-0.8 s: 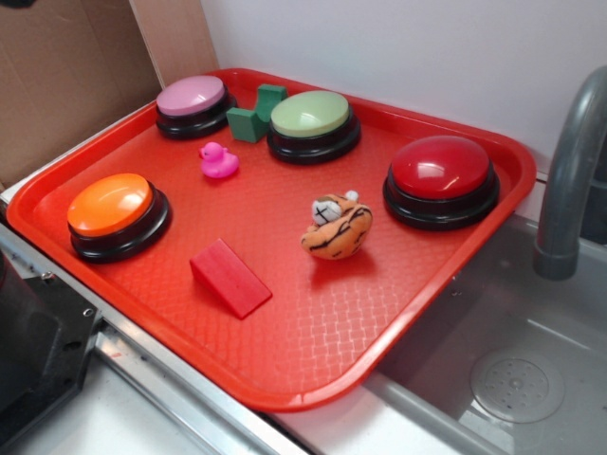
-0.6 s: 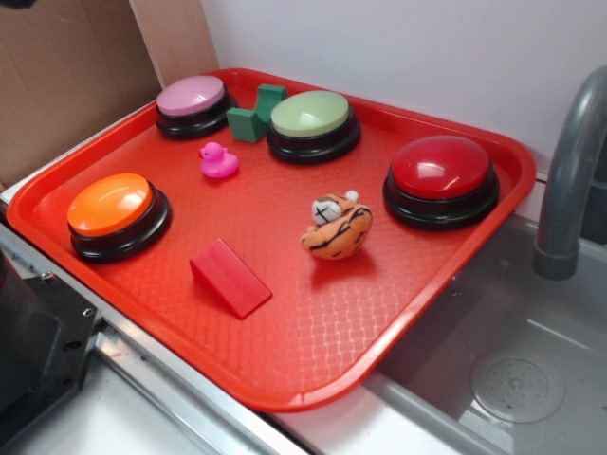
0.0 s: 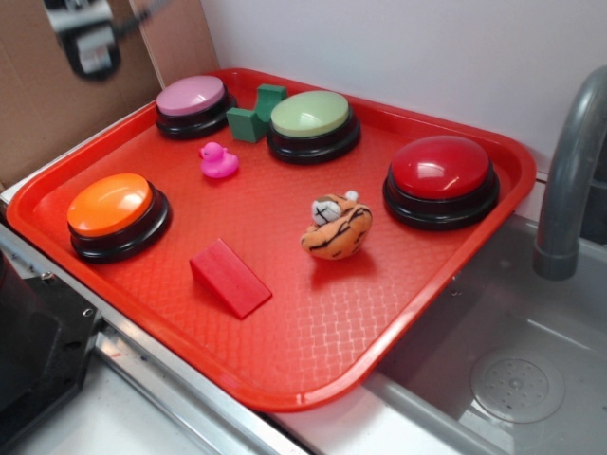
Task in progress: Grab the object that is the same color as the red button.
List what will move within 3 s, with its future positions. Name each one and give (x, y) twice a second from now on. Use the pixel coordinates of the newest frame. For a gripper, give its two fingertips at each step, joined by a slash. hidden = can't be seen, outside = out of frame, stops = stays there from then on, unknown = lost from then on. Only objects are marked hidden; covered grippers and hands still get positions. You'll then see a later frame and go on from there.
red wedge block: (230, 278) (230, 278) (230, 278) (230, 278) (230, 278) (233, 275) (221, 228)
robot's right gripper: (92, 33)/(113, 77) (187, 117)/(153, 180) (233, 167)/(169, 223) (259, 234)/(200, 285) (254, 255)/(197, 305) (256, 264)/(211, 304) (224, 228)/(190, 270)

